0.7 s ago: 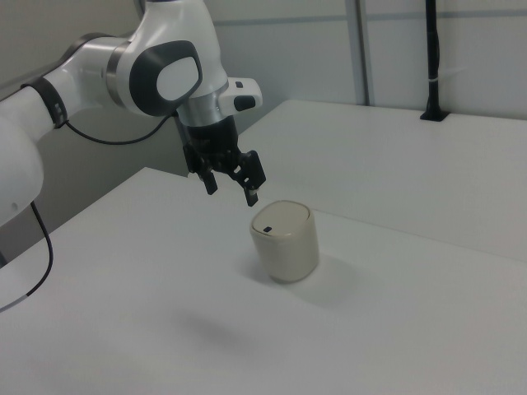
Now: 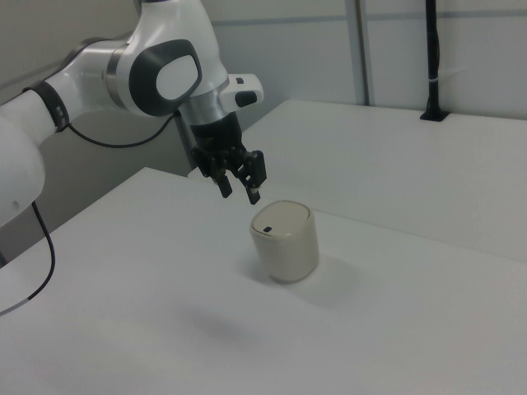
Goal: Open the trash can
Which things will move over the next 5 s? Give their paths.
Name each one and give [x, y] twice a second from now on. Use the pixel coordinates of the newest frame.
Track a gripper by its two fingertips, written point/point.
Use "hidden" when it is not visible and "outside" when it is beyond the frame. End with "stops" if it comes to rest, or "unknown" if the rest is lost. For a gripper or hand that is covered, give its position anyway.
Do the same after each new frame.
cream trash can lid: [281, 218] [281, 218] [281, 218] [281, 218] [281, 218] [281, 218] [281, 218] [281, 214] [282, 206] [288, 188] [288, 188]
gripper: [256, 201]/[230, 195] [245, 205]/[237, 203] [253, 208]/[253, 207] [256, 218]/[256, 218] [266, 223]/[265, 223] [272, 226]/[271, 226] [272, 226]/[271, 226] [272, 227]/[271, 227] [266, 208]/[265, 208] [262, 197]/[255, 196] [257, 206]/[231, 201]

